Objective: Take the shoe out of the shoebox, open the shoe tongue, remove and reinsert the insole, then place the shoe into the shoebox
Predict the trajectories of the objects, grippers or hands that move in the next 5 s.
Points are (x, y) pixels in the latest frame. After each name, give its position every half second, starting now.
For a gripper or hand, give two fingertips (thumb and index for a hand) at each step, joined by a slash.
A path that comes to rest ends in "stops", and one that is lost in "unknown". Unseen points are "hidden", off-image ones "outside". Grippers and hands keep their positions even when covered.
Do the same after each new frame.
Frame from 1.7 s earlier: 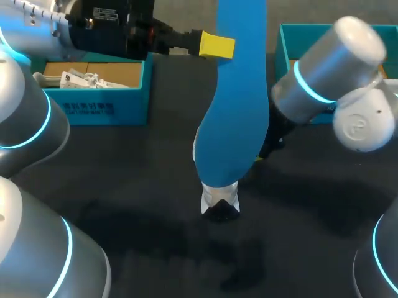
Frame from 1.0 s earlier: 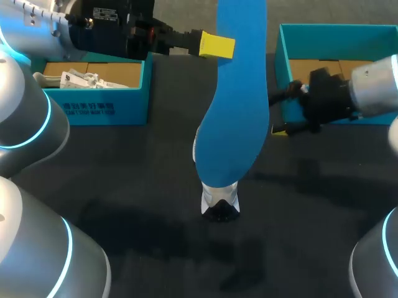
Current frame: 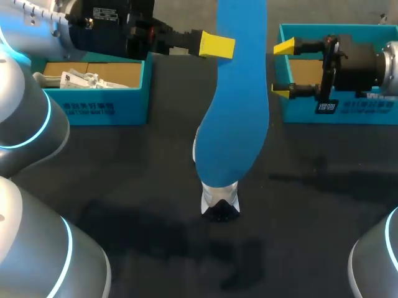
blue and black insole: (236, 91) (236, 91) (237, 83) (241, 76) (243, 75) (237, 79) (233, 71) (229, 66) (233, 73) (239, 78) (248, 75)
robot's left gripper: (233, 49)/(233, 49) (233, 49)/(233, 49) (233, 60)/(233, 61) (236, 53)/(235, 54) (237, 58)/(237, 59) (226, 71)/(225, 73) (220, 69)/(219, 70) (219, 72)/(219, 74) (214, 89)/(213, 90) (229, 93)/(229, 94) (239, 88)/(239, 88)
robot's right gripper: (273, 53)/(272, 86) (273, 51)/(270, 84) (273, 51)/(270, 84) (273, 51)/(270, 84) (273, 51)/(270, 84) (272, 51)/(269, 84) (272, 51)/(270, 84) (272, 51)/(270, 84) (272, 51)/(269, 84) (260, 47)/(259, 80) (253, 58)/(252, 72)

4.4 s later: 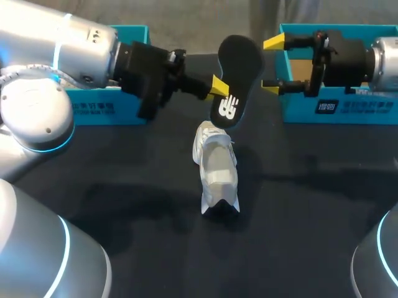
blue and black insole: (236, 79) (248, 74) (248, 78) (248, 82) (248, 86) (244, 88) (241, 90) (239, 89) (238, 89) (239, 89) (242, 87)
robot's left gripper: (226, 92)/(225, 93) (238, 88)/(237, 89) (244, 89)/(243, 90) (241, 93)/(233, 102) (233, 61)/(206, 86) (237, 45)/(201, 67) (244, 27)/(203, 39) (246, 27)/(200, 27) (251, 30)/(205, 25) (253, 30)/(207, 25) (253, 26)/(207, 27)
robot's right gripper: (263, 48)/(262, 82) (254, 56)/(253, 72) (252, 66)/(252, 67) (252, 67)/(252, 69) (247, 74)/(247, 76) (244, 78)/(244, 80) (242, 79)/(242, 81) (239, 78)/(239, 80) stops

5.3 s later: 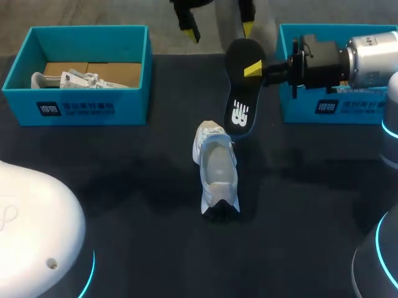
blue and black insole: (244, 86) (246, 82) (250, 77) (251, 73) (246, 75) (241, 80) (237, 85) (233, 86) (231, 86) (232, 88) (231, 90)
robot's left gripper: (244, 35)/(200, 40) (228, 37)/(190, 54) (220, 42)/(193, 70) (212, 41)/(200, 75) (213, 48)/(210, 82) (223, 60)/(222, 74) (225, 60)/(224, 74) (234, 59)/(233, 71) (235, 65)/(234, 71) (234, 67)/(234, 69) (233, 69)/(233, 71)
robot's right gripper: (244, 74)/(244, 76) (247, 70)/(248, 71) (251, 67)/(251, 68) (253, 63)/(253, 65) (247, 62)/(247, 64) (241, 69)/(241, 71) (237, 72)/(237, 73) (233, 73)/(233, 75) (232, 73)/(232, 74) (233, 72)/(233, 75) (246, 60)/(248, 88)

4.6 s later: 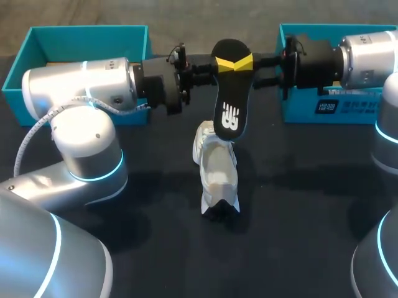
blue and black insole: (232, 89) (230, 90) (229, 91) (227, 91) (227, 91) (227, 91) (227, 91) (227, 91) (226, 92) (220, 93) (196, 99)
human hand on the left: outside outside outside outside outside (37, 18)/(33, 28) (89, 14)/(85, 23) (142, 10)/(137, 18) (192, 5)/(187, 12) (226, 1)/(221, 5) (230, 3)/(224, 7)
robot's left gripper: (234, 67)/(234, 70) (233, 69)/(232, 71) (231, 71)/(231, 73) (229, 71)/(229, 73) (229, 71)/(229, 73) (229, 71)/(229, 73) (229, 71)/(229, 73) (229, 71)/(229, 73) (229, 71)/(229, 73) (227, 74)/(227, 77) (210, 85)/(210, 88)
robot's right gripper: (234, 69)/(234, 77) (252, 60)/(256, 92) (281, 69)/(287, 100) (283, 70)/(289, 101) (287, 86)/(297, 115) (298, 120)/(310, 147) (294, 137)/(307, 161) (280, 156)/(296, 178) (270, 156)/(285, 177) stops

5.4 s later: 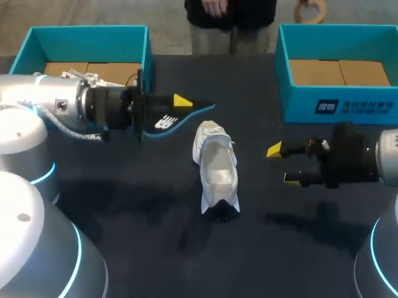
blue and black insole: (176, 117) (166, 129) (165, 129) (166, 130) (177, 143) (179, 148) (182, 153) (184, 157) (188, 161) (192, 165) (195, 168)
human hand on the left: (226, 11)/(220, 17) (221, 22)/(219, 30) (226, 24)/(223, 32) (229, 21)/(226, 28) (229, 21)/(226, 29) (226, 22)/(223, 29) (224, 23)/(221, 30) (221, 24)/(218, 31) stops
human hand on the right: (306, 6)/(314, 7) (289, 11)/(298, 13) (309, 18)/(323, 16) (312, 21)/(325, 22) (313, 22)/(326, 23) (311, 22)/(323, 23) (308, 23)/(319, 24) (305, 23)/(316, 24) stops
robot's left gripper: (192, 105)/(192, 107) (181, 119)/(181, 121) (180, 119)/(180, 122) (181, 120)/(181, 123) (192, 134)/(192, 137) (192, 141)/(192, 144) (198, 145)/(198, 147) (196, 154)/(196, 156) (200, 158)/(200, 161) (203, 167)/(203, 169) (202, 168)/(202, 170)
robot's right gripper: (268, 155)/(284, 176) (268, 155)/(284, 176) (269, 155)/(284, 176) (269, 155)/(284, 176) (270, 154)/(285, 174) (255, 159)/(271, 177) (243, 163)/(260, 180) (242, 163)/(259, 180) (251, 164)/(269, 181) (254, 165)/(272, 181) (254, 165)/(272, 181)

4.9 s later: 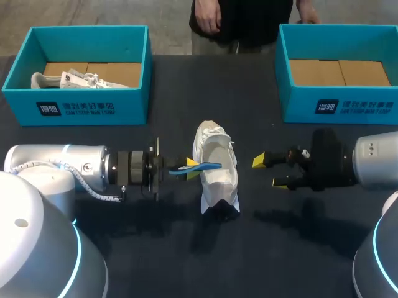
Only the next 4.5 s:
blue and black insole: (195, 168) (195, 168) (195, 168) (194, 168) (197, 166) (201, 167) (205, 168) (206, 168) (210, 168) (214, 169)
human hand on the left: (220, 25)/(217, 32) (221, 26)/(218, 33) (223, 27)/(220, 34) (226, 29)/(223, 35) (224, 32)/(222, 39) stops
human hand on the right: (304, 23)/(315, 24) (304, 23)/(315, 24) (305, 23)/(317, 24) (308, 22)/(323, 22) (307, 21)/(324, 22) (304, 21)/(320, 22) stops
robot's left gripper: (202, 168)/(202, 170) (201, 167)/(201, 170) (200, 168)/(200, 170) (200, 168)/(200, 170) (202, 167)/(202, 169) (206, 166)/(206, 169) (211, 167)/(211, 170) (211, 167)/(211, 169) (216, 168)/(216, 170) (219, 167)/(219, 170)

